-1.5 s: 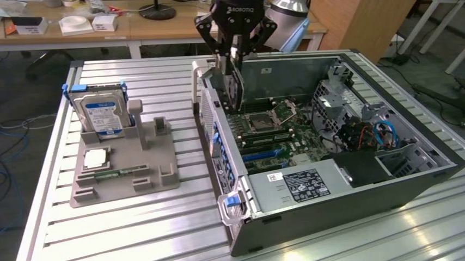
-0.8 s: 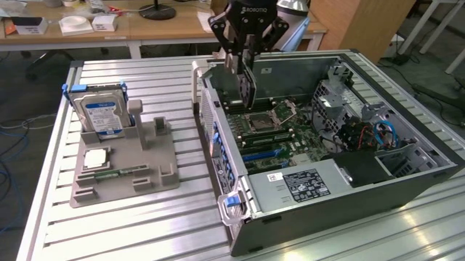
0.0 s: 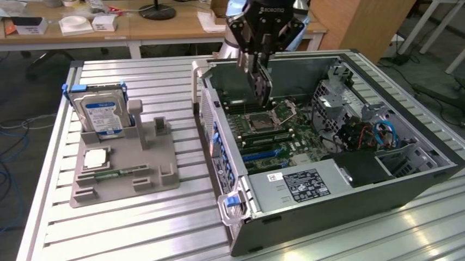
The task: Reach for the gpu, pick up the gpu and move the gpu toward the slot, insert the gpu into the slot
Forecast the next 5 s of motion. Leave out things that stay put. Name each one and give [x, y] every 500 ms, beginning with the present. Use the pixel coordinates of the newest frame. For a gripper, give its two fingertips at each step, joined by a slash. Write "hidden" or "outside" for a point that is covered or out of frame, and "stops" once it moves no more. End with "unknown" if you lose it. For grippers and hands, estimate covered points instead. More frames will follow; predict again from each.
graphics card: [259, 78] [263, 78] [267, 78] [271, 77] [275, 76] [279, 76] [283, 75] [285, 75] [288, 75] [291, 76] [293, 76]
gripper: [260, 71]/[252, 71] [266, 71]/[258, 71] [267, 71]/[259, 71] [270, 71]/[262, 71] [275, 71]/[268, 72] [280, 71]/[273, 72] [284, 71]/[277, 72] [287, 71]/[280, 72] [290, 71]/[283, 72] [294, 71]/[287, 72] [297, 71]/[290, 72]

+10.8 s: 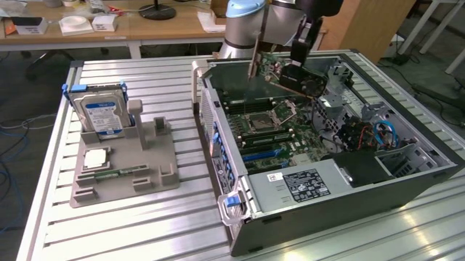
graphics card: [287, 74] [287, 74] [286, 74] [286, 75] [285, 75] [285, 76] [285, 77] [284, 79] [284, 82] [283, 84] [283, 88]
gripper: [295, 71]/[293, 75] [295, 71]/[294, 75] [295, 71]/[294, 75] [294, 71]/[294, 75] [294, 71]/[294, 76] [293, 72]/[295, 76] [293, 73]/[294, 77] [292, 74]/[295, 78] [292, 76]/[294, 80] [292, 77]/[295, 82] [291, 81]/[294, 86]

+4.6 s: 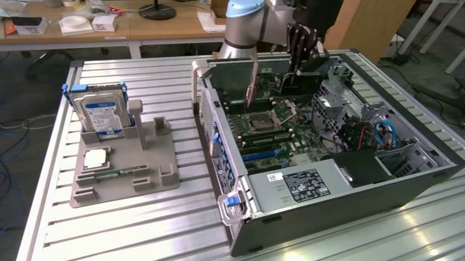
graphics card: [283, 84] [283, 88] [282, 93] [281, 96] [280, 99] [280, 100] [280, 103] [279, 107] [278, 111] [278, 114] [277, 116]
gripper: [292, 78]/[295, 83] [291, 82]/[293, 86] [289, 87]/[292, 92] [288, 90]/[291, 95] [288, 92]/[290, 97] [287, 94]/[290, 98] [288, 96]/[290, 101] [288, 101]/[291, 105] [286, 104]/[289, 109] [285, 107]/[288, 112] [284, 109]/[287, 114]

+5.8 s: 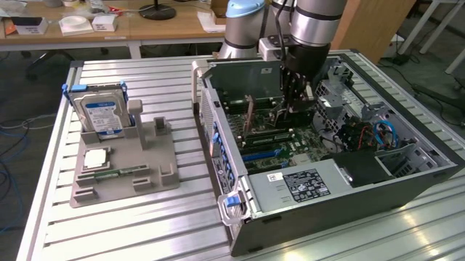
graphics card: [277, 120] [276, 121] [275, 123] [275, 125] [274, 127] [273, 129] [272, 131] [271, 133] [269, 134] [267, 136] [264, 138]
gripper: [286, 114]/[289, 119] [287, 116]/[290, 121] [282, 118]/[285, 122] [280, 117]/[283, 122] [281, 120]/[284, 125] [281, 121]/[284, 126] [281, 124]/[284, 129] [280, 126]/[283, 131] [276, 128]/[279, 133] [274, 131]/[277, 136] [270, 132]/[273, 138]

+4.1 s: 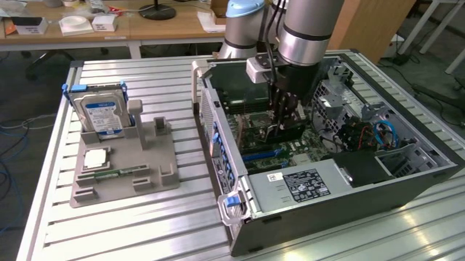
graphics card: [269, 134] [266, 136] [264, 138] [263, 139] [262, 140] [261, 141] stops
gripper: [276, 128]/[279, 134] [273, 131]/[276, 136] [270, 133]/[273, 138] [269, 135]/[272, 140] [267, 136]/[270, 141] [266, 136]/[269, 141] stops

